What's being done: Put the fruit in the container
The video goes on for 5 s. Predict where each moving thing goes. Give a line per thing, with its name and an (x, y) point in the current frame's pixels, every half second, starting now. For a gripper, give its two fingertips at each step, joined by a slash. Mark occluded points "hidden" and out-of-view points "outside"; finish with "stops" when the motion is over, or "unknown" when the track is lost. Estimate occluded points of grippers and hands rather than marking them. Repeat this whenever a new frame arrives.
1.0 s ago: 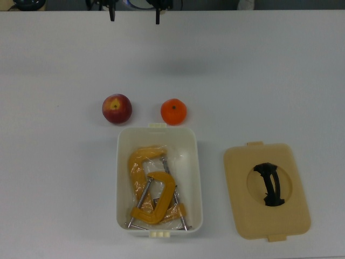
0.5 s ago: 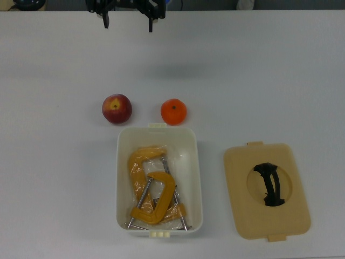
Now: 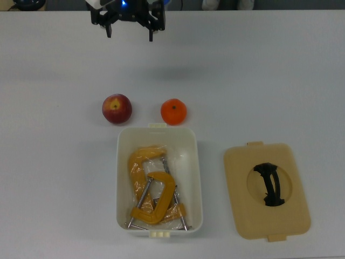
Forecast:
red apple: (117, 108) (117, 108) (117, 108) (115, 109) (107, 107) (116, 113) (140, 143) (139, 161) stops
gripper: (111, 35)/(149, 39) (109, 75)/(142, 78) (99, 95)/(130, 99) (101, 105)/(129, 109) (88, 99)/(118, 104) (102, 105)/(138, 108) (121, 128)/(161, 132) (156, 106)/(191, 107) (160, 98)/(190, 98) (162, 111)/(190, 110) (159, 114)/(186, 114)

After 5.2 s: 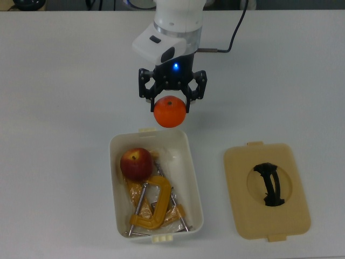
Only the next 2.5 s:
orange: (170, 112) (165, 131) (172, 165) (172, 160) stops
gripper: (154, 110)/(184, 111) (148, 128)/(181, 129) (145, 132)/(183, 133) (126, 60)/(164, 66) (111, 15)/(150, 24) (106, 16)/(145, 24)

